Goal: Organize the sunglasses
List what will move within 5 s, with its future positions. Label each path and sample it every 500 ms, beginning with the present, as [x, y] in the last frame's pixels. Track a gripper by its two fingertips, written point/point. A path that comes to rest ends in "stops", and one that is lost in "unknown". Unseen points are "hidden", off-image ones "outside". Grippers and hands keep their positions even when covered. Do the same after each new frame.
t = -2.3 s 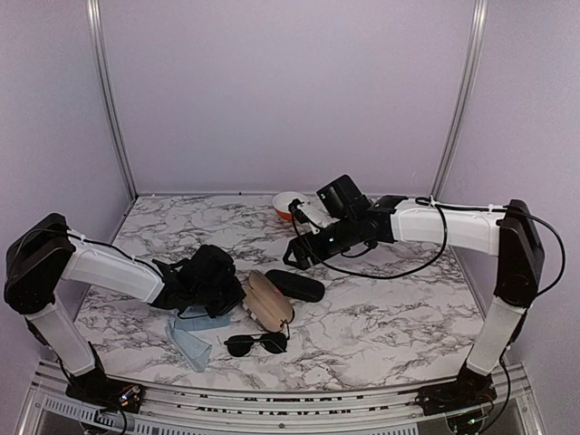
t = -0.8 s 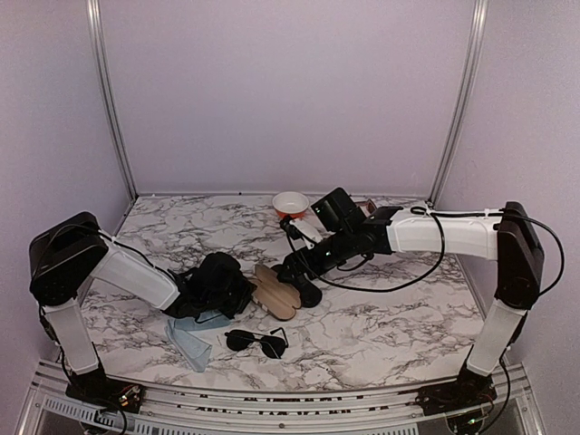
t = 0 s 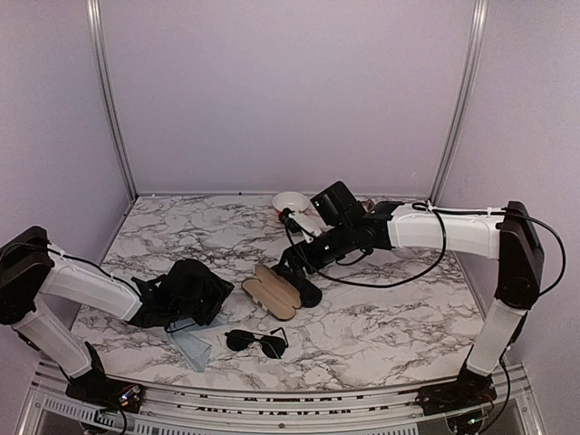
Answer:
black aviator sunglasses: [256, 343] [256, 343] [256, 343] [256, 343] [256, 339] [273, 296] [340, 246] [355, 262] [370, 279] [381, 290] [381, 290]
robot's left gripper: [220, 305]/[232, 285] [171, 268]/[190, 258] [153, 295]/[172, 290] [153, 303]/[172, 298] [153, 305]/[172, 301] [153, 305]/[172, 300] [153, 305]/[172, 300] [164, 313]/[181, 312] [161, 295]/[175, 293] [168, 291]/[179, 288] [144, 281]/[156, 276]
robot's right gripper: [278, 272]/[298, 262] [272, 252]/[294, 241] [258, 300]/[273, 278] [278, 342]/[287, 320] [268, 333]/[270, 328] [288, 299]/[288, 299] [338, 239]/[338, 239] [363, 279]/[368, 277] [354, 245]/[374, 239] [261, 285]/[274, 271] [212, 317]/[221, 305]

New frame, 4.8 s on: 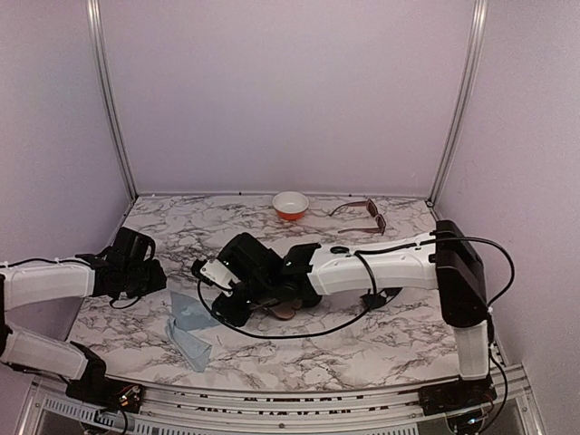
light blue cleaning cloth: [198, 312] [198, 312] [198, 312] [213, 315] [242, 328] [278, 344] [294, 352] [294, 352] [294, 352] [294, 352] [298, 353]
robot's left gripper: [154, 282]/[165, 278] [141, 283]/[152, 277] [141, 283]/[153, 278] [147, 280]/[158, 274] [160, 286]/[171, 282] [169, 293]/[179, 290] [173, 293]/[184, 291] [173, 294]/[184, 292] [173, 295]/[184, 292] [174, 297]/[185, 295] [201, 307]/[213, 310]
robot's right gripper: [215, 315]/[224, 302] [218, 322]/[227, 310] [222, 321]/[224, 318] [232, 323]/[232, 323] [265, 344]/[265, 344] [320, 352]/[320, 352] [306, 351]/[314, 340] [286, 374]/[293, 362] [284, 378]/[290, 368] [286, 369]/[286, 369] [298, 351]/[298, 351]

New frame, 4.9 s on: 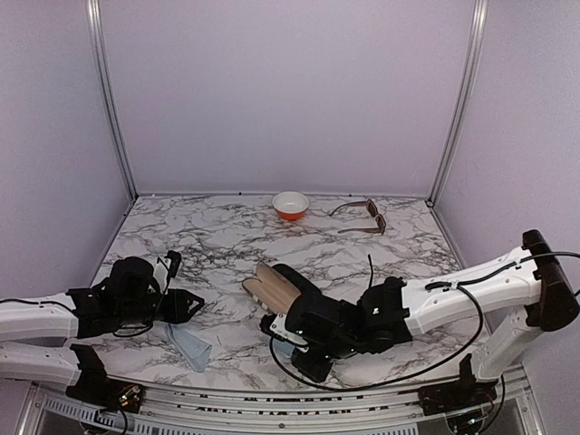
light blue cleaning cloth: [297, 351] [301, 358] [298, 378] [298, 378] [298, 378] [298, 378] [298, 377] [297, 372] [289, 360] [285, 367] [285, 375]
robot's left gripper: [192, 301]/[203, 302] [226, 320]/[237, 334] [260, 335]/[264, 348] [277, 355]/[278, 362] [277, 368]/[278, 374] [278, 372]/[279, 380] [283, 376]/[283, 377] [284, 363]/[284, 363] [268, 345]/[268, 345] [262, 357]/[262, 357] [255, 374]/[255, 374]
robot's right gripper: [294, 362]/[294, 362] [312, 356]/[312, 356] [317, 394]/[317, 394] [322, 394]/[322, 394] [322, 391]/[322, 391] [323, 391]/[323, 391] [324, 391]/[324, 391] [319, 376]/[319, 376] [322, 365]/[322, 365] [309, 367]/[309, 367] [298, 371]/[298, 371]

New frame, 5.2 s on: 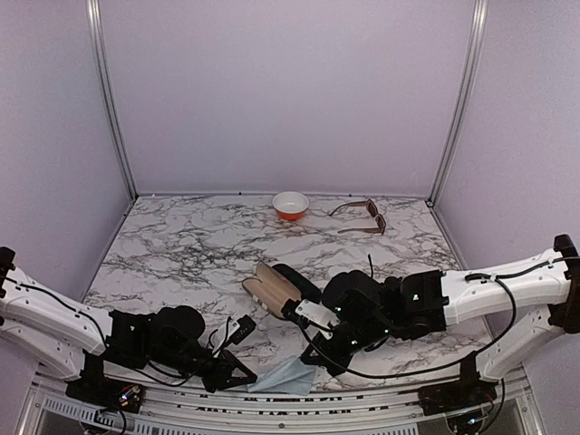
light blue cleaning cloth: [286, 377] [285, 364] [286, 352] [288, 346] [289, 341] [289, 341] [289, 341] [289, 341] [286, 342] [282, 346] [276, 356]
robot's left gripper: [255, 379]/[255, 379] [258, 357]/[258, 357] [259, 330]/[270, 334] [243, 307]/[257, 312] [240, 319]/[250, 327] [253, 336]/[257, 352] [262, 345]/[262, 359] [263, 352]/[262, 363] [270, 351]/[270, 354] [262, 367]/[262, 367] [259, 378]/[259, 378]
robot's right gripper: [303, 362]/[303, 362] [304, 355]/[304, 355] [309, 336]/[309, 336] [310, 321]/[310, 321] [311, 321]/[315, 317] [314, 326]/[321, 318] [314, 344]/[321, 336] [318, 347]/[325, 339] [317, 346]/[324, 339] [318, 350]/[324, 342] [308, 377]/[311, 365]

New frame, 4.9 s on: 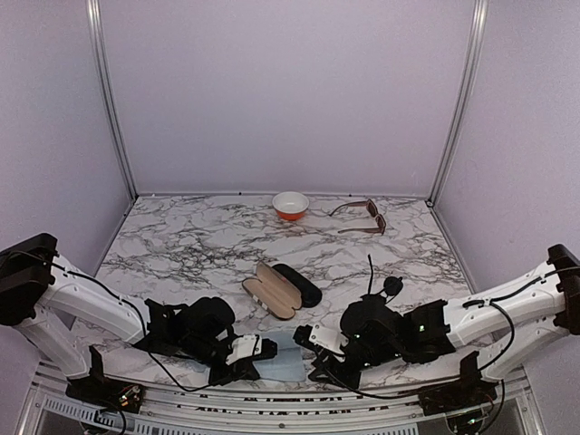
robot's left gripper: [258, 378]/[258, 379] [259, 378]/[259, 378] [259, 378]/[259, 378] [259, 378]/[259, 378] [259, 378]/[259, 378] [257, 376]/[257, 376] [255, 363]/[255, 363] [254, 357]/[254, 357] [252, 354]/[252, 354] [251, 351]/[251, 351] [251, 349]/[252, 349]
robot's right gripper: [310, 377]/[314, 365] [303, 380]/[304, 370] [300, 382]/[302, 372] [299, 381]/[300, 375] [299, 379]/[299, 379] [294, 366]/[294, 366] [293, 353]/[293, 353] [292, 347]/[292, 347] [292, 343]/[292, 343] stops

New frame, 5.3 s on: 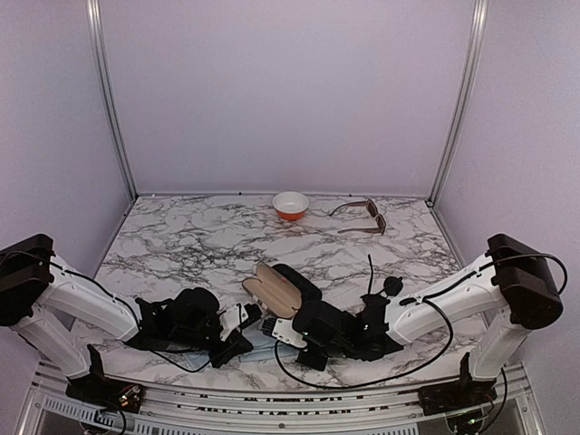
robot's left gripper: [250, 346]/[251, 349] [248, 340]/[252, 346] [241, 320]/[252, 334] [241, 326]/[250, 342] [242, 344]/[247, 359] [242, 356]/[245, 367] [245, 358]/[246, 365] stops
robot's right gripper: [293, 343]/[293, 343] [292, 339]/[292, 338] [292, 341]/[297, 330] [301, 332]/[307, 322] [307, 325]/[318, 311] [310, 327]/[320, 313] [310, 327]/[320, 314] [310, 337]/[317, 324] [304, 363]/[305, 351] [298, 358]/[300, 346] [295, 354]/[295, 353]

